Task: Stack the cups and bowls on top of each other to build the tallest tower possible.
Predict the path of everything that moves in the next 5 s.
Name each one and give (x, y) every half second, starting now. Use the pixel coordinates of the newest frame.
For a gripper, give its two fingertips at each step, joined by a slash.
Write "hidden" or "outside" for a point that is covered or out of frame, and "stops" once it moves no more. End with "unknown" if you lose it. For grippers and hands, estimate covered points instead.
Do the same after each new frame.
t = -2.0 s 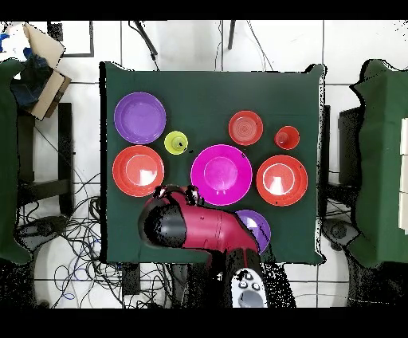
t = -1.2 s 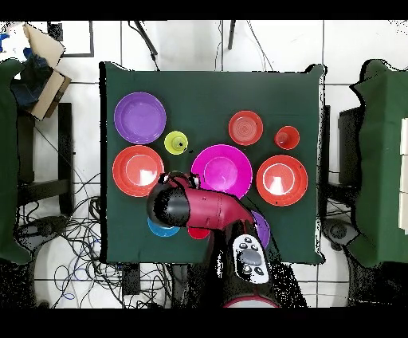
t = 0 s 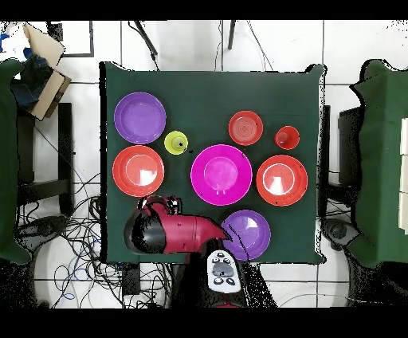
small blue bowl: hidden (164, 219) (164, 219) (164, 218) (151, 223) (150, 221) (157, 214) stops
gripper: (157, 195)/(170, 195) (151, 196)/(163, 197) (150, 206)/(162, 206) (149, 214)/(161, 214) (143, 227)/(154, 227) (140, 230)/(152, 231) (144, 226)/(156, 226) (149, 221)/(162, 223) (170, 213)/(183, 216) (174, 206)/(188, 209) (175, 200)/(189, 203)

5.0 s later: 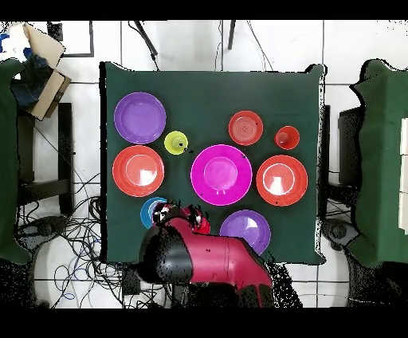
gripper: (175, 200)/(189, 203) (185, 186)/(199, 190) (187, 162)/(200, 166) (182, 154)/(195, 157) (182, 144)/(195, 148) (186, 142)/(199, 146) (186, 148)/(199, 151) (185, 149)/(197, 153) (189, 149)/(200, 153) stops

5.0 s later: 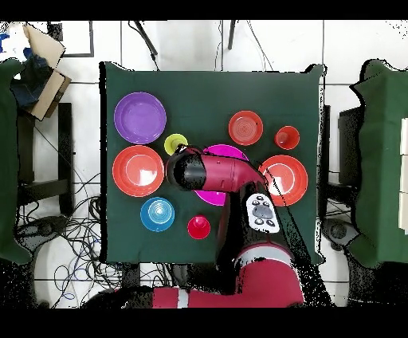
gripper: (191, 147)/(203, 151) (187, 145)/(200, 149) (184, 149)/(196, 152) (178, 158)/(190, 160) (179, 165)/(191, 167) (186, 161)/(198, 164) (192, 161)/(204, 163) (197, 161)/(208, 164) (199, 163)/(199, 163) (195, 160)/(201, 162) (191, 157)/(202, 160)

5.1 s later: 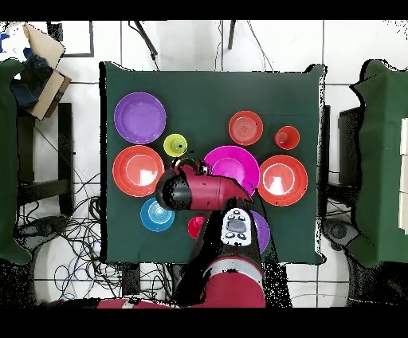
large magenta bowl: (229, 176) (229, 176) (229, 176) (231, 176) (234, 176) (235, 168) (237, 145) (242, 131) (247, 124) (249, 120) (251, 122)
gripper: (190, 157)/(202, 160) (189, 166)/(201, 168) (195, 175)/(206, 176) (204, 177)/(205, 177) (208, 172)/(208, 172) (208, 159)/(208, 159) (209, 132)/(209, 132) (220, 114)/(220, 114) (222, 111)/(222, 111) (222, 115)/(222, 115) (224, 122)/(224, 122)

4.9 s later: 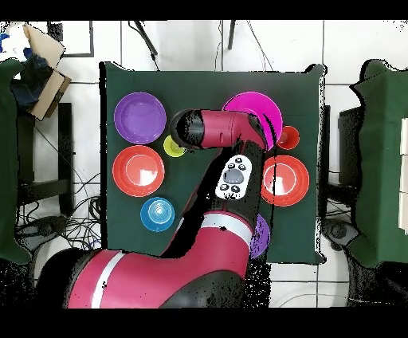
large magenta bowl: (251, 122) (252, 124) (253, 126) (253, 128) (252, 134) (255, 135) (257, 136) (255, 136) (253, 130) (253, 121) (252, 116)
gripper: (224, 122)/(224, 122) (225, 123)/(225, 123) (226, 123)/(226, 123) (226, 124)/(226, 124) (228, 128)/(228, 128) (232, 128)/(232, 128) (234, 124)/(234, 124) (232, 123)/(232, 123) (230, 119)/(230, 119) (229, 107)/(229, 107) (229, 104)/(229, 104)

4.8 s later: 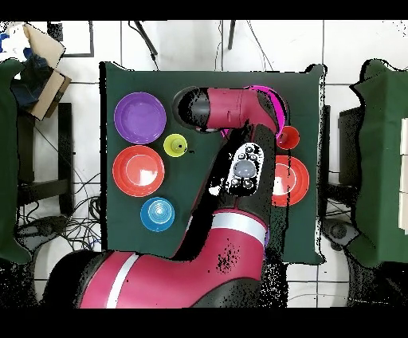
large magenta bowl: (252, 116) (252, 115) (252, 121) (252, 121) (249, 121) stops
gripper: (229, 105)/(229, 105) (229, 104)/(229, 104) (229, 110)/(229, 110) (229, 109)/(229, 109) (225, 107)/(234, 110) (224, 107)/(236, 110) (224, 106)/(237, 109) (224, 104)/(237, 108) (225, 104)/(238, 108) (222, 104)/(235, 108) (219, 115)/(232, 120)

